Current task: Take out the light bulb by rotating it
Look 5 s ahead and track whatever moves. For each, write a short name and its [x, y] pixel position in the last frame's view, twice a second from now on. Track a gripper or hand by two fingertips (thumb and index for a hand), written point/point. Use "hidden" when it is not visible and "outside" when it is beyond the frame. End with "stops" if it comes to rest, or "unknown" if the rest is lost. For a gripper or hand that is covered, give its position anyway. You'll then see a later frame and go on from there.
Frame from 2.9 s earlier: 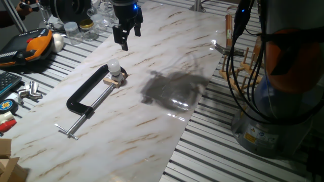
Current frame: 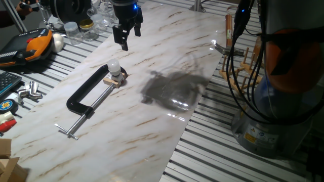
gripper: [125, 48]/[138, 36] [125, 48]/[138, 36] [128, 47]/[136, 38] [131, 46]/[134, 42] [132, 44]/[132, 44] [133, 46]/[133, 46] [133, 49]/[133, 49] [124, 49]/[124, 49] [118, 48]/[118, 48] [116, 49]/[116, 49] [114, 50]/[114, 50]

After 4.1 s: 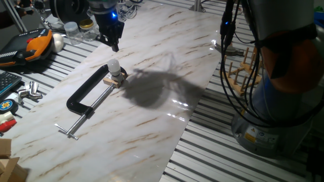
human hand: [27, 10]/[31, 13] [27, 10]/[30, 14] [27, 11]/[30, 14] [27, 11]/[30, 15] [27, 11]/[30, 15] [27, 11]/[30, 15] [26, 10]/[30, 13] [22, 8]/[27, 7] [18, 8]/[24, 3] stops

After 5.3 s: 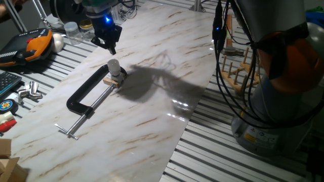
gripper: [113, 52]/[113, 52] [112, 52]/[112, 52] [112, 52]/[112, 52] [112, 53]/[112, 53] [109, 53]/[114, 53] [106, 53]/[117, 53] [102, 51]/[120, 53] [101, 49]/[120, 53] [103, 48]/[119, 54] [104, 47]/[118, 56] [106, 47]/[117, 57]

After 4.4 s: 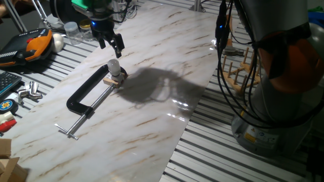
gripper: [104, 47]/[118, 55] [106, 47]/[117, 57] [108, 47]/[116, 58] [110, 47]/[114, 58] [111, 47]/[114, 59] [112, 51]/[116, 63] [112, 55]/[116, 67] [112, 57]/[116, 70] stops

